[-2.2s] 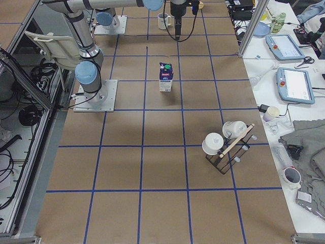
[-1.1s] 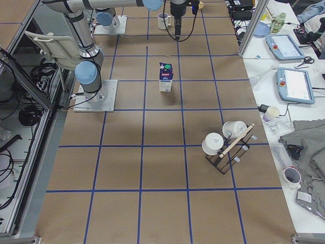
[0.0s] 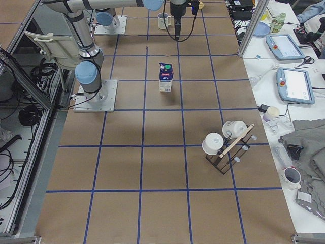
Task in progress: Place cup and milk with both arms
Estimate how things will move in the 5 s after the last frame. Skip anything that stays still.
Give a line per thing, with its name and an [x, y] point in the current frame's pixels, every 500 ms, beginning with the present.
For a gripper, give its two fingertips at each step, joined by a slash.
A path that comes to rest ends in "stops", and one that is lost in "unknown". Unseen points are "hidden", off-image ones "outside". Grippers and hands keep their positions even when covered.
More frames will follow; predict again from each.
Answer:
left gripper: [178, 40]/[178, 35] [177, 40]/[177, 35] [177, 41]/[177, 35] [177, 41]/[177, 35] [176, 43]/[176, 38] [175, 46]/[176, 40] [174, 51]/[174, 45] [171, 58]/[171, 52] [168, 65]/[169, 59] [166, 70]/[167, 65] [167, 69]/[168, 65]
right gripper: outside outside outside outside outside outside outside outside outside [167, 14]/[170, 14] [176, 14]/[178, 13]

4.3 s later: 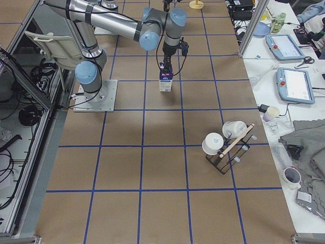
blue and white milk carton: [166, 77] [166, 77] [167, 77] [169, 76] [177, 71] [185, 66] [193, 61] [196, 57] [198, 53] stops
white cup: hidden hidden hidden [192, 20] [192, 30] [192, 39] [192, 48] stops
left gripper: [166, 70]/[167, 65] [167, 70]/[167, 65] [168, 69]/[168, 65] [170, 68]/[171, 64] [179, 62]/[179, 59] [187, 57]/[187, 53] [195, 51]/[195, 48] [199, 48]/[198, 44] [200, 45]/[200, 41] stops
right gripper: [165, 14]/[168, 14] [173, 14]/[176, 13] [181, 13]/[183, 13] [188, 15]/[190, 15] [188, 25]/[190, 24] [188, 34]/[190, 34] [188, 43]/[190, 42] outside outside outside outside

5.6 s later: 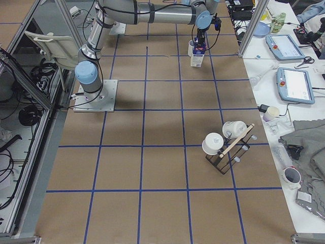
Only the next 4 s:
left gripper: [201, 46]/[200, 40] [199, 37]/[199, 31] [187, 39]/[186, 33] [179, 41]/[179, 35] stops

